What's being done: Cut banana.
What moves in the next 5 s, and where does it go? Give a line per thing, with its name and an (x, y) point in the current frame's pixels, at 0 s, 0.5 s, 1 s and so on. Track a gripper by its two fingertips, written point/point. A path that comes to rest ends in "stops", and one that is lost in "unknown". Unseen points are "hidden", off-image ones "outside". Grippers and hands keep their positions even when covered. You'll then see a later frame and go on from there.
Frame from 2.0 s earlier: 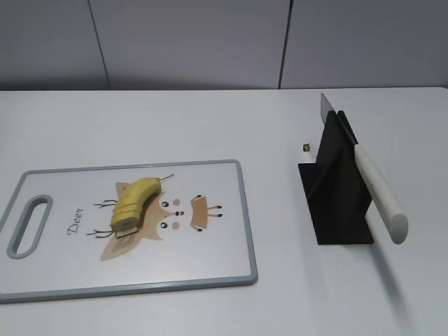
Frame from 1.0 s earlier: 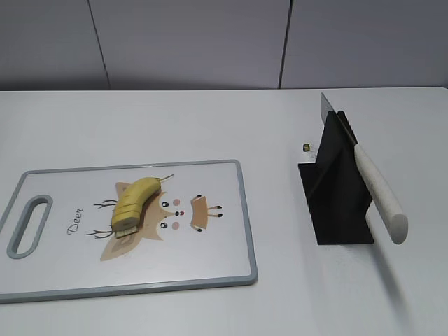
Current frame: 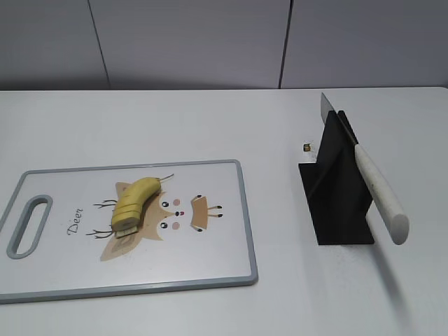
white-handled knife: (365, 169) (365, 169) (365, 169) (365, 169) (370, 162) (378, 150) (390, 129) (380, 79) (305, 66) (241, 97) (181, 134)
robot's left gripper: outside outside outside outside outside outside outside outside outside outside (62, 106)/(57, 145)
robot's right gripper: outside outside (374, 202)/(425, 189) (353, 220)/(400, 208) (365, 224)/(381, 221) (366, 217)/(380, 215) (388, 167)/(405, 168) (411, 137)/(427, 135) (342, 96)/(351, 87) (281, 126)/(282, 115) (235, 143)/(234, 133)

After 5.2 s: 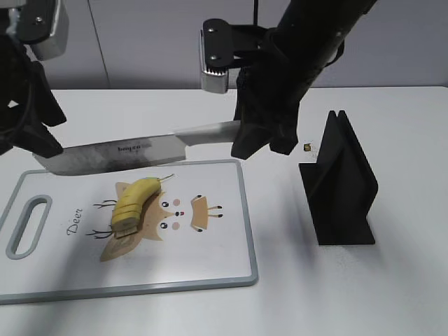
white-handled knife: (158, 148) (157, 142) (157, 154) (156, 167) (156, 177) (157, 183) (159, 190) (160, 188) (161, 175) (164, 162) (171, 145)
robot's left gripper: (72, 120)/(66, 156) (80, 138)/(76, 161) (81, 153)/(81, 153) (83, 176)/(83, 176) (86, 195)/(86, 195) (90, 198)/(90, 198) (94, 205)/(94, 205) (99, 215)/(99, 215) (99, 211)/(99, 211) (88, 177)/(88, 178) (65, 153)/(65, 153)
robot's right gripper: (229, 154)/(228, 144) (223, 148)/(222, 139) (222, 147)/(222, 138) (221, 170)/(222, 160) (221, 180)/(222, 169) (221, 178)/(222, 167) (222, 184)/(223, 172) (225, 197)/(226, 186) (225, 183)/(226, 172) (221, 150)/(222, 138) (231, 128)/(229, 118)

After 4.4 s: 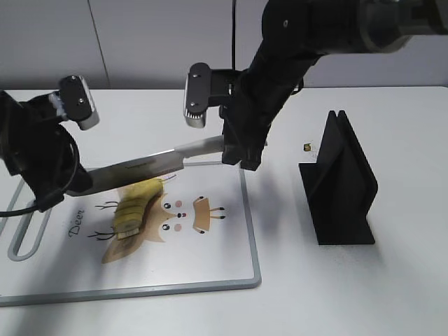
white-handled knife: (162, 165) (169, 148) (176, 131) (194, 110) (232, 92) (290, 94) (357, 64) (404, 37) (409, 58) (391, 96) (374, 134)
robot's left gripper: (91, 186)/(91, 187) (70, 160)/(70, 160) (51, 110)/(58, 152) outside outside outside outside stops
robot's right gripper: (223, 158)/(224, 146) (229, 135)/(228, 124) (246, 122)/(243, 112) (255, 116)/(256, 107) (260, 93)/(269, 88) (307, 139)/(319, 135) (412, 132)/(427, 129) outside outside (396, 154)/(412, 154) (371, 174)/(385, 173)

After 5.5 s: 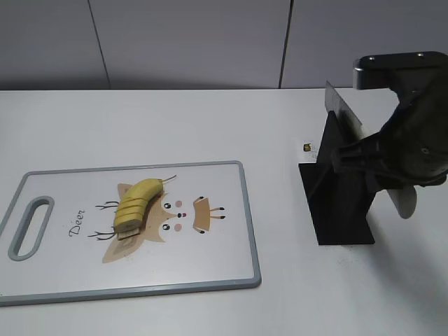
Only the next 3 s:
white-handled knife: (371, 150) (365, 163) (364, 167) stops
robot's right gripper: (369, 188)/(383, 188) (356, 194)/(386, 194) (334, 176)/(390, 169) (441, 242)/outside outside outside outside

